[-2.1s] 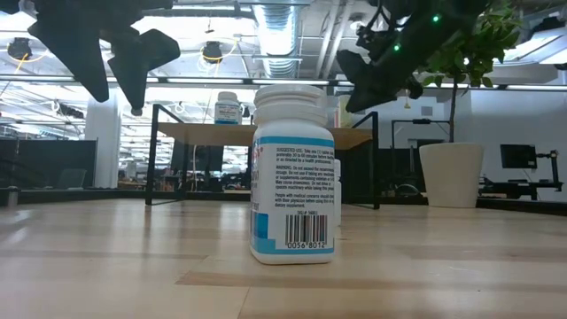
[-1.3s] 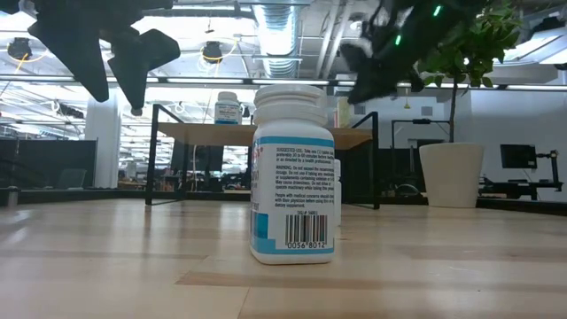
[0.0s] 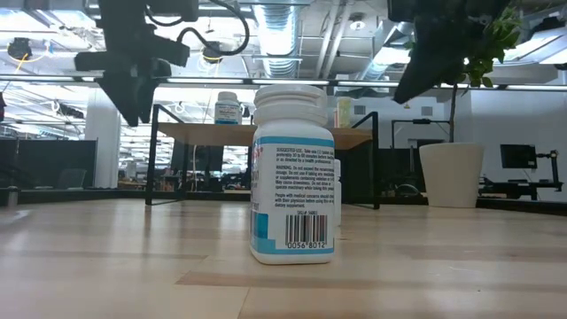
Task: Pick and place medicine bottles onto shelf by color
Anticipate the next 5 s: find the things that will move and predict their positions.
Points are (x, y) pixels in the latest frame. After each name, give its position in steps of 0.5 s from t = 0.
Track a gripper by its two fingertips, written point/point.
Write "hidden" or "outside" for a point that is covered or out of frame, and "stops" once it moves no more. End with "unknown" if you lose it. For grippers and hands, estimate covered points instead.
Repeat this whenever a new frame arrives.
white supplement bottle with blue label: (292, 175) (292, 175) (292, 175) (292, 175) (292, 175) (292, 175) (292, 175) (288, 177) (282, 181) (278, 183) (275, 182)
robot's left gripper: (145, 123)/(134, 126) (157, 122)/(149, 125) (155, 124)/(147, 128) (152, 108)/(138, 99) (123, 118)/(98, 109) (124, 118)/(101, 108) (141, 115)/(120, 108) stops
robot's right gripper: (396, 97)/(397, 101) (395, 97)/(396, 100) (395, 97)/(395, 100) (401, 94)/(401, 98) (361, 58)/(357, 73) (384, 107)/(366, 139) (492, 48)/(433, 125) (264, 114)/(268, 123) (259, 182)/(260, 183) (248, 189)/(249, 189) (244, 189)/(245, 189)

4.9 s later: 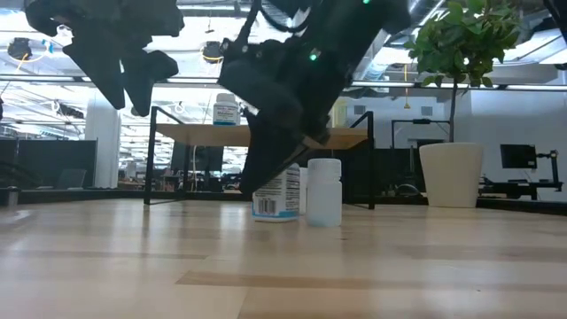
white supplement bottle with blue label: (276, 182) (274, 182) (274, 182) (274, 182) (274, 182) (281, 182) (288, 183) (290, 183) (293, 182) (279, 125) (234, 86)
robot's left gripper: (144, 115)/(121, 109) (144, 115)/(122, 109) (143, 113)/(122, 104) (198, 107)/(182, 93) (243, 169)/(251, 162) (253, 177)/(266, 170) (273, 175)/(290, 167) (282, 173)/(296, 168) (285, 176)/(296, 173) (282, 134)/(286, 128) (212, 65)/(212, 62)
robot's right gripper: (245, 190)/(245, 190) (241, 123)/(242, 123) (405, 43)/(404, 44) (451, 76)/(451, 76) (441, 87)/(441, 87) (438, 94)/(438, 94) stops

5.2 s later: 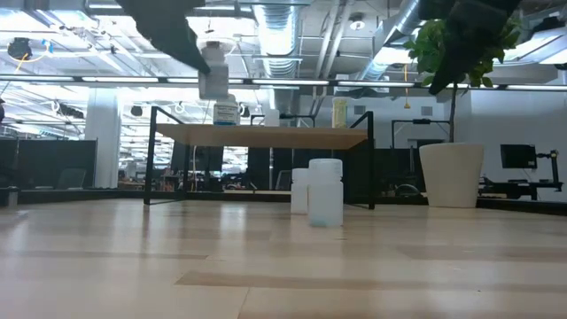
white supplement bottle with blue label: (214, 74) (216, 87) (218, 100) (219, 105) stops
robot's left gripper: (210, 73)/(207, 72) (212, 101)/(209, 99) (215, 98)/(212, 96) (218, 109)/(216, 107) (222, 80)/(220, 77) (191, 58)/(181, 45) (164, 51)/(144, 33) (134, 74)/(111, 56) (134, 64)/(112, 45) stops
robot's right gripper: (431, 93)/(431, 93) (430, 93)/(430, 93) (430, 93)/(430, 93) (430, 93)/(430, 93) (431, 93)/(431, 93) (389, 71)/(389, 73) (322, 118)/(325, 124) (305, 159)/(310, 157) (304, 180)/(309, 176) (298, 186)/(304, 182) (299, 187)/(304, 183)

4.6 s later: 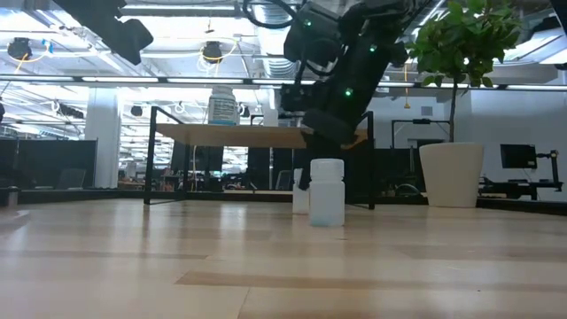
small white plastic bottle: (304, 191) (303, 191) (278, 137) (266, 91) (271, 105) (278, 114) stops
robot's left gripper: (137, 62)/(115, 44) (137, 62)/(115, 44) (137, 62)/(115, 43) (137, 62)/(115, 43) (138, 62)/(115, 44) (138, 62)/(115, 44) (138, 62)/(116, 44) (137, 62)/(116, 44) (137, 62)/(116, 44) (137, 62)/(116, 44) (67, 47)/(35, 21)
robot's right gripper: (301, 188)/(306, 184) (300, 187)/(304, 184) (278, 139)/(282, 140) (255, 67)/(260, 69) (266, 96)/(270, 99) (275, 105)/(279, 108) (275, 105)/(280, 109) (274, 98)/(280, 103) (309, 60)/(312, 73) (381, 51)/(366, 72) (336, 28)/(327, 43)

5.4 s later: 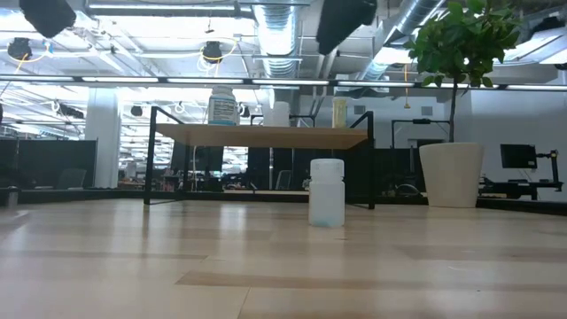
small translucent white bottle with blue contents: (327, 192) (327, 192) (327, 192) (327, 192) (327, 192) (327, 192) (276, 104) (271, 89) (281, 98) (289, 104) (286, 101)
robot's left gripper: (73, 25)/outside (104, 45)/(79, 24) (103, 46)/(79, 25) (103, 46)/(78, 25) (103, 46)/(78, 25) (102, 47)/(78, 25) (102, 47)/(78, 26) (102, 47)/(78, 26) (102, 47)/(78, 26) (102, 47)/(78, 26) (98, 51)/(73, 30)
robot's right gripper: (321, 42)/(323, 52) (311, 33)/(314, 53) (344, 113)/(340, 123) (390, 173)/(377, 172) (333, 176)/(330, 177) (325, 174)/(323, 176) (279, 91)/(278, 98) (266, 64)/(269, 68) (282, 89)/(285, 92) (286, 94)/(289, 96) (281, 90)/(284, 93)

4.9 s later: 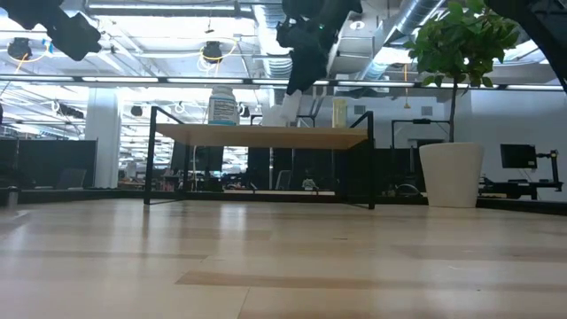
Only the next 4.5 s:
small translucent white bottle with blue contents: (291, 105) (266, 89) (269, 93) (269, 93) (262, 88) (259, 101) (268, 110) stops
robot's right gripper: (287, 94)/(290, 97) (264, 77)/(268, 82) (271, 84)/(274, 87) (265, 80)/(268, 84) (260, 75)/(264, 80) (251, 85)/(255, 89) (266, 99)/(270, 102) (263, 100)/(270, 104) (274, 60)/(281, 68) (354, 58)/(351, 70)

